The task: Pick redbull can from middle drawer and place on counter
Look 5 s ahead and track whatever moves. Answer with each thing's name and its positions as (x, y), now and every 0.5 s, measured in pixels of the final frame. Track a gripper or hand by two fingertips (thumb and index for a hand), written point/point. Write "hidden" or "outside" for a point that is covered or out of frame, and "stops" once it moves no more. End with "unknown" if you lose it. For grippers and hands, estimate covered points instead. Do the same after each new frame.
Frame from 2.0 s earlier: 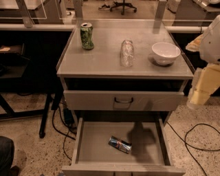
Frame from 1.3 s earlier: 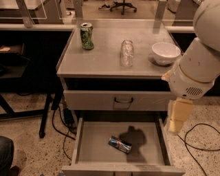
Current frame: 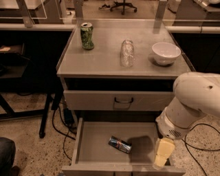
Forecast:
robot gripper: (157, 168)/(157, 120) (156, 170)/(156, 123) (146, 175)/(148, 131) (134, 170)/(139, 132) (132, 171)/(138, 134) (134, 172)/(142, 136) (135, 171)/(144, 138) (132, 170)/(142, 139) (123, 167)/(133, 137) (121, 163)/(129, 136) (122, 163)/(130, 138)
human hand: outside (0, 154)/(4, 146) (0, 151)/(10, 140) outside outside (5, 164)/(24, 160) (2, 164)/(13, 158) (0, 164)/(4, 156) (0, 156)/(14, 147) (1, 171)/(8, 163) (3, 169)/(12, 162)

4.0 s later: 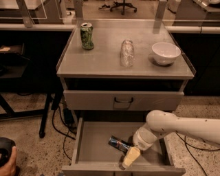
robot gripper: (123, 167)/(133, 137) (121, 163)/(129, 136) (122, 163)/(130, 138) (122, 164)/(131, 140) (120, 162)/(129, 140) (121, 162)/(130, 141) (119, 159)/(128, 141) (117, 156)/(126, 141) (117, 157)/(126, 141) (118, 155)/(125, 142) (119, 151)/(124, 144)
human hand: (0, 156)/(14, 147) (1, 171)/(8, 163) (3, 169)/(12, 162) (7, 163)/(20, 158) (12, 166)/(25, 162) (17, 162)/(30, 159) (14, 158)/(27, 155) (9, 157)/(22, 153) (4, 157)/(16, 154) (1, 160)/(7, 155) outside

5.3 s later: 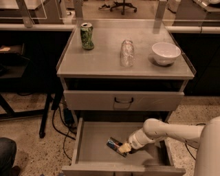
redbull can: (118, 147) (118, 147) (117, 146) (118, 145) (123, 143) (125, 141) (124, 140) (123, 134) (122, 131) (120, 117) (119, 107)
robot gripper: (120, 151)/(124, 144) (120, 151)/(124, 144) (119, 149)/(123, 143) (119, 148)/(124, 141) (124, 147)/(130, 140) (125, 145)/(132, 138) (124, 143)/(131, 135) (123, 138)/(131, 130) (123, 135)/(130, 127) (120, 122)/(128, 113) (119, 112)/(127, 103)

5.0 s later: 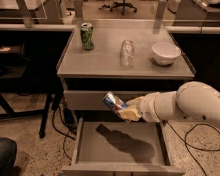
redbull can: (119, 107) (111, 87) (102, 67) (104, 64) (105, 51) (106, 45) (106, 42) (105, 40) (104, 37) (101, 42) (98, 44)
robot gripper: (119, 112)/(127, 103) (111, 92)/(120, 83) (103, 72)/(112, 63) (105, 69)/(114, 60) (104, 57)/(114, 49) (105, 51)/(117, 43) (106, 48)/(118, 42) (103, 46)/(116, 41) (101, 44)/(114, 41) (97, 48)/(111, 45) (93, 49)/(106, 48)

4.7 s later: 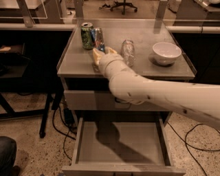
redbull can: (99, 45) (97, 43) (99, 42) (103, 38) (109, 33) (116, 28) (114, 30) (108, 37) (104, 48) (101, 55) (101, 55)
robot gripper: (95, 50)/(108, 48) (92, 48)/(105, 47) (93, 46)/(106, 46) (97, 43)/(111, 44) (104, 38)/(116, 39) (111, 34)/(122, 35) (109, 36)/(121, 35) (105, 42)/(116, 40) (101, 49)/(111, 47) (99, 54)/(108, 51) (99, 54)/(108, 51)

